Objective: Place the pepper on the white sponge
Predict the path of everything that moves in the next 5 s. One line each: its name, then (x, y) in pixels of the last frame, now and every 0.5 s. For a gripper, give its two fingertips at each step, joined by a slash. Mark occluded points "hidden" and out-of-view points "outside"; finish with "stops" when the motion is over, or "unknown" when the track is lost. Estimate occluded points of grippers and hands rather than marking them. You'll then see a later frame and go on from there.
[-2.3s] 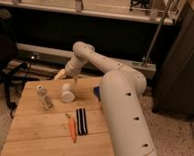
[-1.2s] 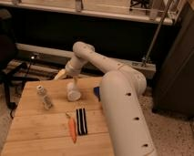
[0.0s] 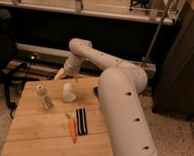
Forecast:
orange pepper: (72, 128) (72, 128) (72, 128) (72, 128) (72, 128) (72, 128) (69, 129) (70, 129) (69, 130) (70, 130) (65, 133)
robot's right gripper: (72, 83)/(54, 82) (73, 90)/(53, 91) (72, 100)/(51, 102) (70, 106)/(48, 111) (72, 112)/(51, 119) (71, 123)/(48, 129) (72, 122)/(51, 129) (72, 121)/(51, 127) (71, 124)/(50, 131) (68, 126)/(53, 132) (70, 125)/(54, 131)

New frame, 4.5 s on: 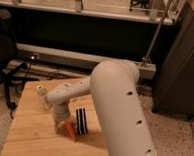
orange pepper: (70, 130) (65, 133) (62, 136) (61, 135) (60, 137) (58, 138) (58, 137) (58, 130) (72, 103) (83, 88) (92, 85)
robot's right gripper: (68, 126)/(53, 132) (70, 125)/(54, 131) (70, 125)/(54, 131) (69, 124)/(52, 130) (64, 128)/(47, 134) (62, 131)/(45, 137) (60, 132)/(52, 134) (55, 127)/(53, 128) (67, 99)/(66, 99) (81, 81)/(80, 81) (90, 80)/(89, 80)

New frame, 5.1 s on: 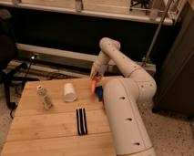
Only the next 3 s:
orange pepper: (94, 85) (98, 88) (99, 90) (100, 93) stops
robot's right gripper: (92, 80)/(91, 80) (96, 83)/(95, 83) (97, 88)/(96, 87) (97, 88)/(96, 88) (100, 88)/(96, 87) (106, 89)/(92, 85) (107, 89)/(90, 85)

